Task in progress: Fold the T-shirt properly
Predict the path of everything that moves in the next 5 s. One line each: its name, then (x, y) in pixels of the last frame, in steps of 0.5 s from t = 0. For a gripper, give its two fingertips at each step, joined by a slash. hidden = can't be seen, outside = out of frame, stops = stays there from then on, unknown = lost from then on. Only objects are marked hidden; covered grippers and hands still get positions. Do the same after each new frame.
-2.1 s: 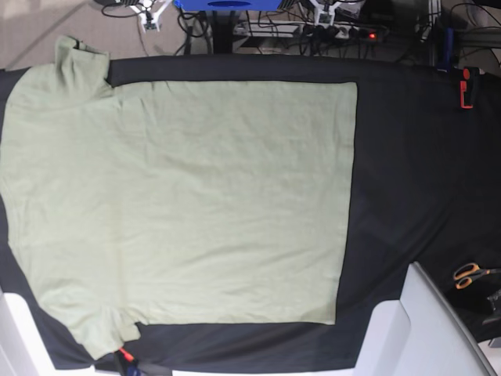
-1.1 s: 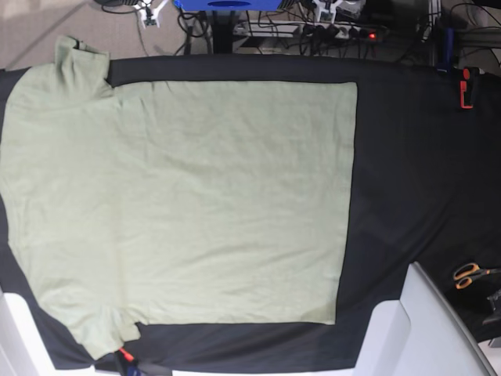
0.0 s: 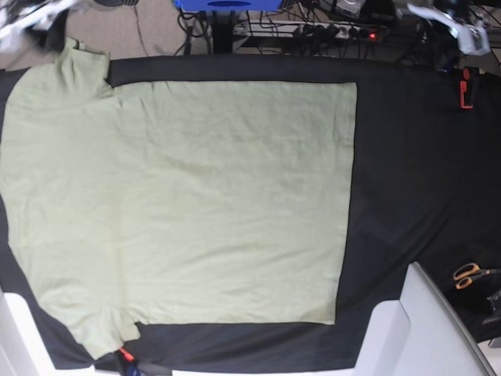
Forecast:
light green T-shirt: (174, 200) (174, 200) (174, 200) (174, 200) (174, 200) (174, 200) (174, 200) (174, 200) (173, 203) (171, 211) (171, 225)
robot's left gripper: (438, 68)/(438, 68) (452, 110)/(438, 110) (429, 106)/(416, 106) (428, 107)/(415, 107) (392, 90)/(379, 92) (377, 86)/(364, 88) (366, 87)/(338, 92) (339, 94)/(329, 96) (330, 100)/(329, 100) (335, 135)/(334, 135) (340, 163)/(339, 164)
robot's right gripper: (53, 61)/(41, 60) outside (26, 117)/(8, 97) (35, 106)/(22, 94) (36, 95)/(35, 95) (35, 95)/(35, 95) (35, 95)/(35, 94) (35, 94)/(35, 94) (30, 99)/(30, 98) (14, 139)/(13, 138) (26, 172)/(26, 172)

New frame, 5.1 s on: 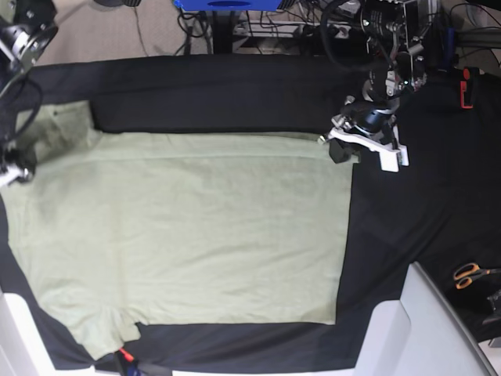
light green T-shirt: (171, 228) (171, 235) (172, 242) (172, 247) (173, 248) (173, 248) (173, 248) (173, 248) (173, 248) (174, 247) (178, 243)
robot's left gripper: (337, 160)/(337, 160) (336, 185)/(336, 186) (337, 211)/(336, 212) (339, 225)/(338, 226) (374, 240)/(356, 256) (379, 155)/(346, 173) (378, 139)/(344, 156) (374, 148)/(342, 167) (348, 170)/(324, 195) (334, 177)/(329, 184) (337, 168)/(336, 168)
robot's right gripper: (28, 184)/(28, 184) (37, 210)/(36, 210) (41, 231)/(40, 230) (35, 240)/(34, 240) (22, 265)/(4, 242) (5, 180)/outside (5, 194)/(7, 168) (11, 181)/(12, 180) (12, 181)/(12, 180) (12, 181)/(12, 180) (20, 181)/(20, 180)

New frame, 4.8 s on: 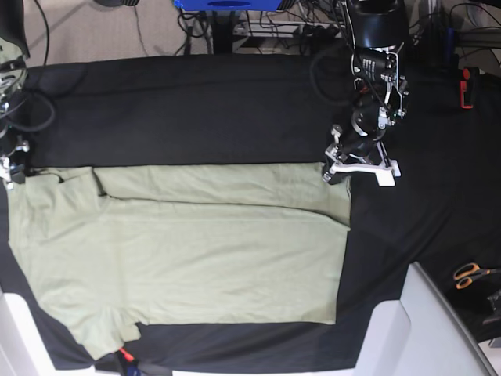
light green T-shirt: (175, 247) (184, 237) (190, 211) (193, 183) (195, 171) (196, 163) (200, 158) stops
robot's left gripper: (332, 178)/(331, 178) (344, 157)/(343, 157) (358, 134)/(358, 134) (369, 107)/(368, 107) (373, 87)/(372, 88) (383, 93)/(382, 93) (383, 82)/(383, 83) (432, 79)/(412, 96) (492, 88)/(471, 113) (481, 90)/(454, 107) (479, 91)/(453, 107)
robot's right gripper: (20, 182)/(20, 181) (21, 170)/(20, 170) (23, 141)/(23, 141) (23, 106)/(23, 105) (25, 94)/(25, 93) (17, 96)/(17, 96) (22, 91)/(20, 88) (19, 92)/(8, 76) (4, 206)/outside (45, 211)/(30, 202) (43, 205)/(43, 205)

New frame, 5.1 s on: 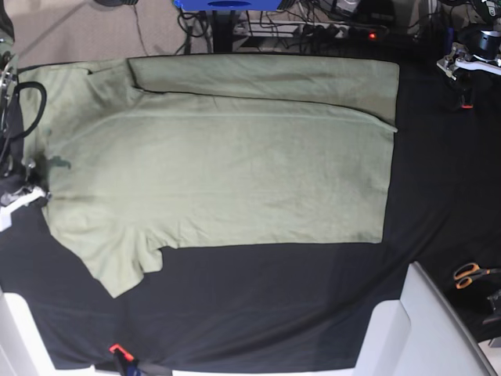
light green T-shirt: (201, 156) (201, 156) (201, 153) (202, 150) (203, 150) (203, 150) (203, 150) (203, 150) (203, 150) (203, 148) (203, 145)
robot's left gripper: (479, 91)/(453, 107) (454, 86)/(421, 99) (454, 90)/(420, 103) (454, 95)/(421, 108) (460, 105)/(427, 118) (463, 106)/(429, 119) (458, 141)/(421, 150) (413, 170)/(379, 183) (387, 175)/(366, 182) (377, 175)/(376, 176) (384, 155)/(383, 155)
robot's right gripper: (43, 207)/(42, 206) (45, 208)/(44, 208) (35, 188)/(34, 187) (47, 175)/(17, 171) (62, 213)/(34, 209) (71, 200)/(45, 198) (59, 199)/(58, 198) stops

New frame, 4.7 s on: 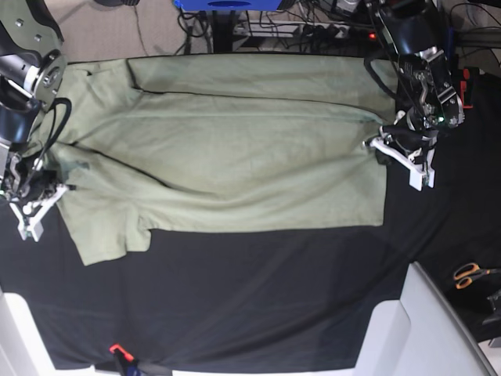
robot's left gripper: (381, 163)/(380, 163) (396, 162)/(384, 163) (412, 194)/(373, 203) (394, 207)/(360, 222) (381, 210)/(369, 216) (371, 214)/(371, 214) (386, 224)/(385, 224) (390, 232)/(389, 233) (395, 244)/(394, 244) (398, 241)/(397, 241) (401, 217)/(400, 217)
robot's right gripper: (60, 198)/(58, 198) (60, 198)/(58, 198) (60, 198)/(58, 198) (59, 198)/(58, 198) (59, 198)/(58, 198) (59, 198)/(58, 198) (59, 218)/(57, 218) (56, 242)/(55, 242) (54, 260)/(53, 260) (59, 240)/(58, 240) (56, 229)/(55, 229)

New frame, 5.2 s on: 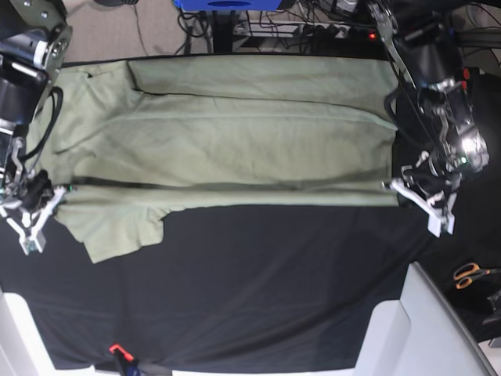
light green T-shirt: (203, 138) (201, 128) (201, 121) (201, 117) stops
robot's left gripper: (402, 203)/(401, 203) (396, 182)/(395, 182) (399, 166)/(398, 166) (402, 147)/(401, 147) (403, 139)/(402, 139) (404, 135)/(401, 134) (499, 154)/(457, 163) (464, 121)/(464, 121) (470, 112)/(470, 112) (470, 112)/(470, 112) (472, 109)/(472, 109)
robot's right gripper: (55, 215)/(53, 216) (45, 193)/(44, 193) (39, 178)/(37, 178) (37, 158)/(36, 159) (42, 143)/(40, 143) (51, 135)/(27, 142) (28, 169)/outside (42, 163)/(41, 163) (26, 167)/(26, 167) (63, 207)/(58, 208) (98, 198)/(71, 202)

